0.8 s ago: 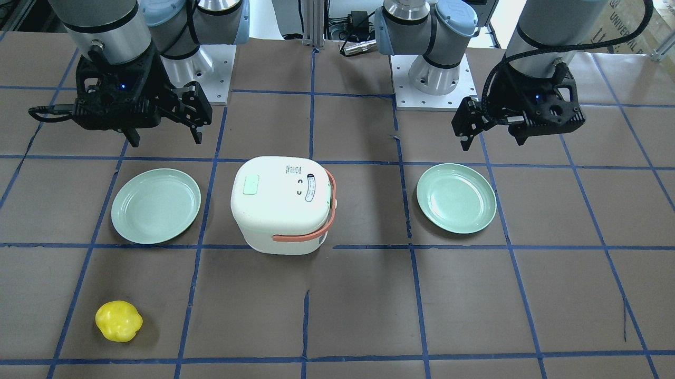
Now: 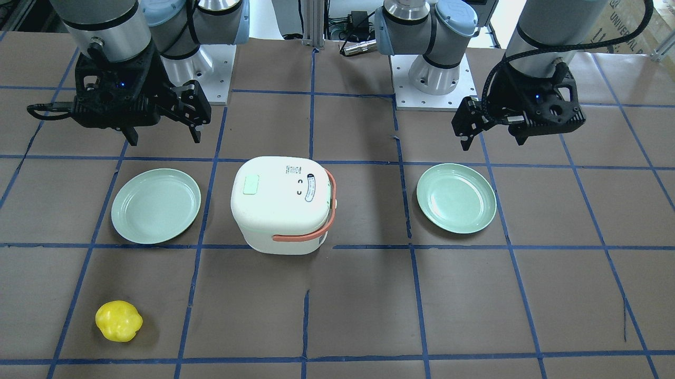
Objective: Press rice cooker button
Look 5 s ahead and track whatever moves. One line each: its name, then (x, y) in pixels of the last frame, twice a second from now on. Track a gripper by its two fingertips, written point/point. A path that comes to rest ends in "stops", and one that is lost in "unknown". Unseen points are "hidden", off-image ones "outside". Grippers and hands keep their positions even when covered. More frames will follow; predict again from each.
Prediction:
robot's right gripper: (195, 140)/(138, 142) (194, 138)/(137, 140) (196, 136)/(141, 137) (199, 136)/(164, 137) (212, 136)/(212, 136) (238, 156)/(238, 156) (248, 169)/(247, 169) (250, 181)/(250, 181) stops

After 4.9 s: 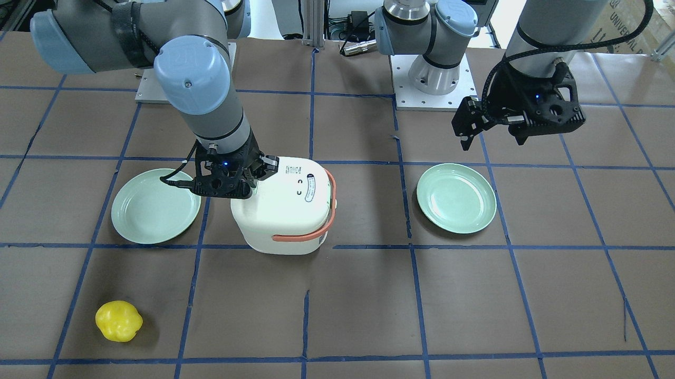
robot's right gripper: (251, 184)/(251, 184) (252, 186)/(252, 186) (250, 184)/(250, 184) (228, 166)/(227, 166) (189, 154)/(176, 153) (169, 140)/(111, 138) (171, 147)/(112, 145) (173, 147)/(115, 145) (182, 145)/(125, 142) (185, 143)/(129, 140) (186, 138)/(130, 134)

